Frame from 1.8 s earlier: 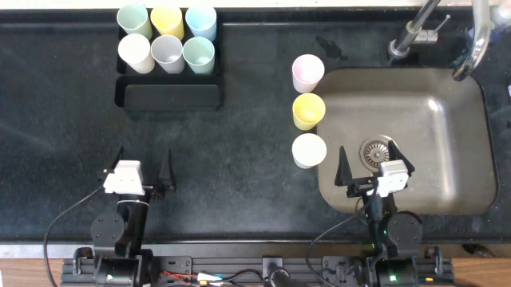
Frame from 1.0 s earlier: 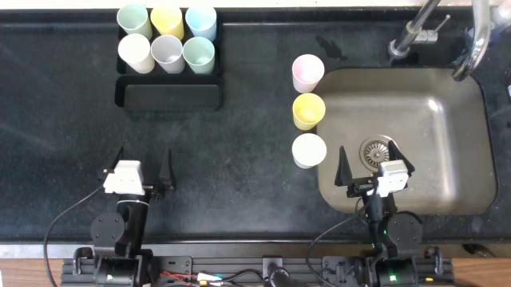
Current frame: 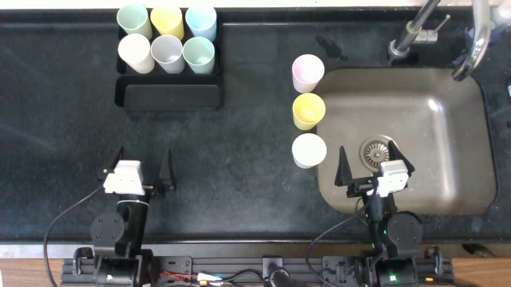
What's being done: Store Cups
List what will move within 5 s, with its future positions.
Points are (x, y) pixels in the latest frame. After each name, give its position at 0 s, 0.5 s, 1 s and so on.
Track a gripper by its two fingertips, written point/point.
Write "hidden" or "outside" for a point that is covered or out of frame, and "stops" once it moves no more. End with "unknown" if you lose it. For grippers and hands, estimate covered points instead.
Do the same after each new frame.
robot's left gripper: (123, 147)/(166, 149) (119, 135)/(163, 138) (132, 78)/(179, 88) (196, 51)/(237, 55) (255, 67)/(297, 63) (266, 59)/(307, 53) (270, 67)/(308, 61) (269, 73)/(305, 68) (274, 76)/(298, 73) (286, 70)/(291, 70) (283, 69)/(284, 69)

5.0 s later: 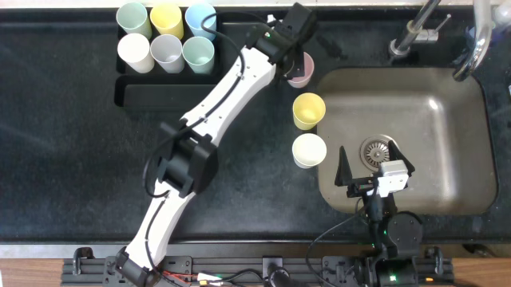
pink cup: (299, 69) (223, 26) (139, 72) (135, 76) (132, 80) (131, 82) (132, 84) (131, 84) (130, 84) hidden (130, 84)
robot's left gripper: (283, 69)/(284, 69) (199, 31)/(201, 30) (120, 79)/(121, 79) (108, 88)/(109, 88) (115, 86)/(116, 85) (115, 89)/(116, 88) (118, 91)/(119, 91) (114, 91)/(124, 86) (100, 86)/(121, 75) (129, 59)/(167, 42) (242, 86)/(278, 79)

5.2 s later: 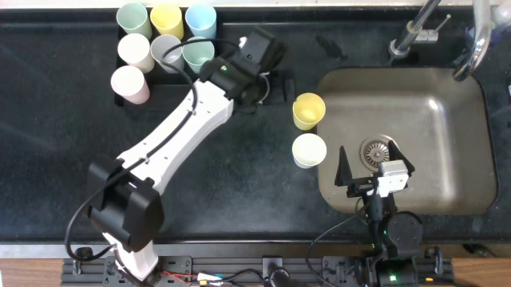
yellow cup: (308, 112) (308, 112) (308, 112) (308, 112) (303, 105) (221, 56) (192, 67) (163, 77) (164, 81) (165, 84) (163, 87)
robot's left gripper: (257, 94)/(294, 88) (272, 111)/(309, 108) (277, 117)/(302, 114) (288, 113)/(296, 112) (288, 109)/(289, 109) (203, 68)/(204, 67) (160, 81)/(160, 80) (160, 97)/(160, 96) (161, 97)/(161, 96) (165, 100)/(165, 99) (163, 102)/(163, 101)

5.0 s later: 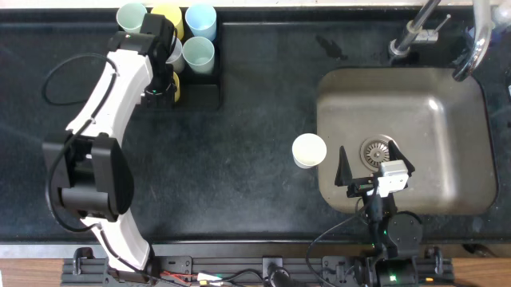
robot's left gripper: (163, 102)/(163, 101) (163, 103)/(163, 100) (165, 107)/(165, 103) (164, 115)/(164, 93) (144, 91)/(142, 57) (91, 3)/outside (97, 74)/(148, 73) (103, 125)/(149, 123) (116, 144)/(157, 141) (125, 149)/(165, 148) (124, 148)/(166, 148)

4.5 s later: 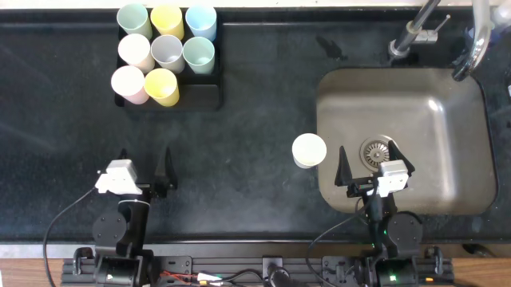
robot's right gripper: (343, 147)/(388, 141) (343, 147)/(388, 141) (343, 147)/(388, 141) (343, 147)/(388, 141) (341, 148)/(386, 141) (341, 148)/(384, 141) (347, 132)/(394, 127) (341, 122)/(388, 117) (327, 137)/(368, 134) (321, 136)/(359, 133) (319, 143)/(357, 137)

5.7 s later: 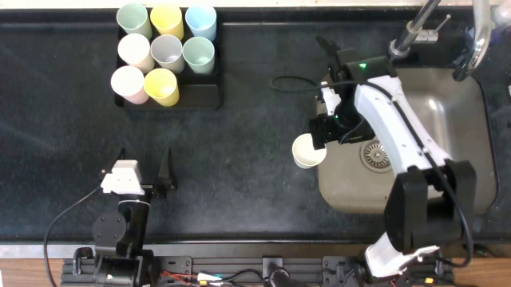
white cup: (309, 151) (312, 146) (306, 144) (271, 121) (237, 98) (210, 80) (211, 84) (207, 89) stops
robot's right gripper: (317, 148)/(349, 140) (325, 143)/(327, 143) (319, 142)/(319, 142) (282, 63)/(282, 63) (228, 74)/(229, 74) (225, 83)/(225, 83) (224, 86)/(225, 86) (220, 91)/(220, 91) (221, 91)/(221, 91) (221, 89)/(223, 89) (220, 91)/(225, 90)

